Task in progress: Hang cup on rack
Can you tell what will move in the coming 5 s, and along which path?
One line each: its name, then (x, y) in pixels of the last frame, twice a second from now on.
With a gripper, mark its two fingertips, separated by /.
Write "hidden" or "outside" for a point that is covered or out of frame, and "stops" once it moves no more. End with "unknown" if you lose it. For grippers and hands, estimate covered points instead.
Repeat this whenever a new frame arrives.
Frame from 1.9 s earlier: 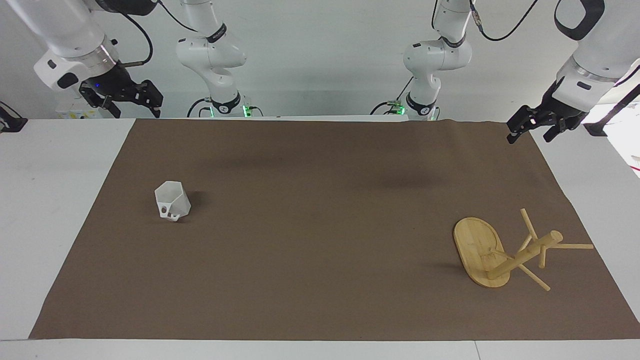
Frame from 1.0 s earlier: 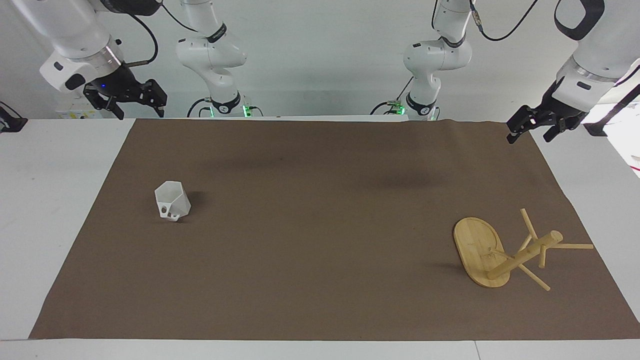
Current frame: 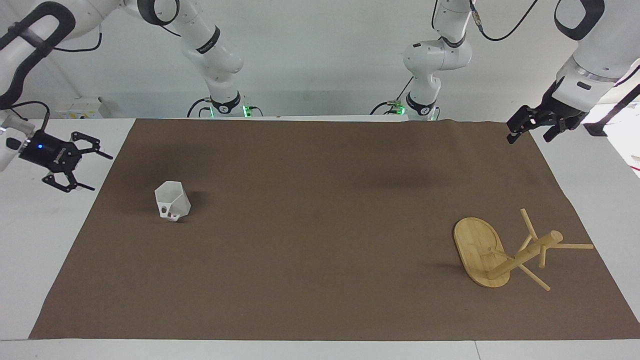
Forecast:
white faceted cup: (172, 201) (172, 201) (172, 201) (172, 201) (172, 201) (172, 201) (172, 201) (175, 202) (201, 205) (248, 209) (301, 210)
robot's left gripper: (513, 140)/(547, 138) (513, 140)/(547, 138) (513, 140)/(547, 138) (512, 140)/(547, 138) (512, 140)/(546, 138) (512, 140)/(546, 138) (511, 140)/(545, 138) (511, 140)/(545, 138) (497, 143)/(530, 140) (414, 151)/(443, 141) (343, 173)/(369, 159)
robot's right gripper: (99, 192)/(114, 163) (129, 214)/(139, 187) (153, 220)/(161, 195) (163, 215)/(169, 191) (166, 213)/(172, 189) (171, 212)/(176, 188) (175, 214)/(180, 190) (183, 215)/(186, 194) (193, 213)/(196, 193) (265, 225)/(266, 203) (312, 228)/(313, 205)

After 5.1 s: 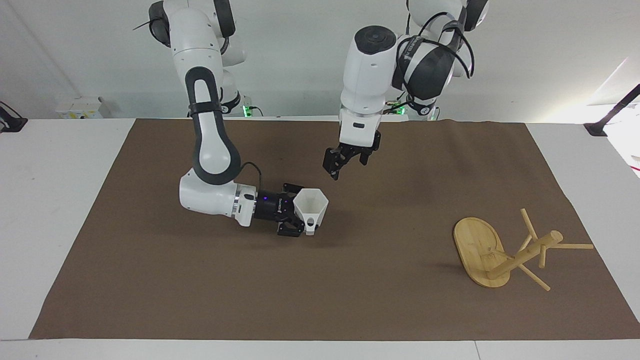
white faceted cup: (311, 210) (315, 209) (316, 210) (316, 211) (315, 213) (336, 236) (380, 248) (420, 251) (448, 251) (460, 247) (474, 244)
robot's left gripper: (336, 180)/(362, 166) (326, 197)/(352, 183) (321, 204)/(336, 196) (327, 202)/(328, 201) (326, 203)/(327, 203) (345, 220)/(346, 220) (389, 239)/(390, 238) (433, 238)/(433, 238) (449, 239)/(450, 239) (460, 234)/(460, 234) (475, 232)/(475, 232)
robot's right gripper: (318, 226)/(318, 203) (322, 224)/(323, 201) (323, 225)/(323, 202) (322, 226)/(323, 203) (315, 228)/(316, 199) (258, 227)/(260, 199) (197, 204)/(203, 174) (150, 165)/(172, 138) (128, 135)/(162, 121) (113, 111)/(151, 110) (117, 112)/(155, 112)

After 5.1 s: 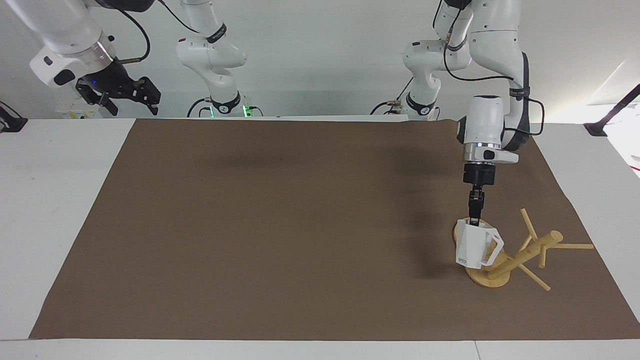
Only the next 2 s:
white faceted cup: (477, 244) (482, 244) (487, 247) (490, 254) (492, 260)
robot's left gripper: (475, 232)/(475, 232) (480, 232)/(480, 232) (484, 234)/(484, 233) (493, 226)/(493, 218) (508, 196)/(508, 179)

